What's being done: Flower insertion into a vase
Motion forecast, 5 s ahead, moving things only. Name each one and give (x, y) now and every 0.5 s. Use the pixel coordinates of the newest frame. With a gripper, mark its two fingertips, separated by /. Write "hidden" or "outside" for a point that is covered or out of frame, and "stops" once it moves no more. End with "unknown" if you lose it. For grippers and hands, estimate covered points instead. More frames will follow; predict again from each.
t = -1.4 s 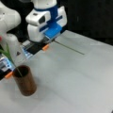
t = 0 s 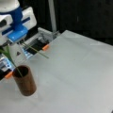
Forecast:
flower with long green stem: (23, 44) (16, 46) (13, 49) (11, 51) (10, 53) (9, 53) (8, 53) (10, 53) (9, 53) (9, 52) (9, 53)
gripper: (21, 43)/(21, 43) (11, 45)/(11, 45) (7, 48)/(7, 48) (4, 51)/(5, 50) (4, 51)/(5, 50) (2, 49)/(3, 49) (2, 48)/(2, 48) (3, 48)/(3, 47) (2, 47)/(2, 46) (0, 45)/(1, 44) (1, 45)/(2, 44)

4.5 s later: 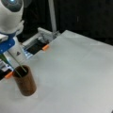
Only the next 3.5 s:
flower with long green stem: (9, 52) (9, 53) (10, 57) (10, 60) (10, 61) stops
gripper: (0, 45)/(1, 44) (1, 45)/(2, 44) (3, 49)/(3, 49) (6, 57)/(7, 57) (9, 59)/(11, 58) (10, 62)/(20, 55) (20, 68)/(34, 58) (40, 66)/(53, 57)

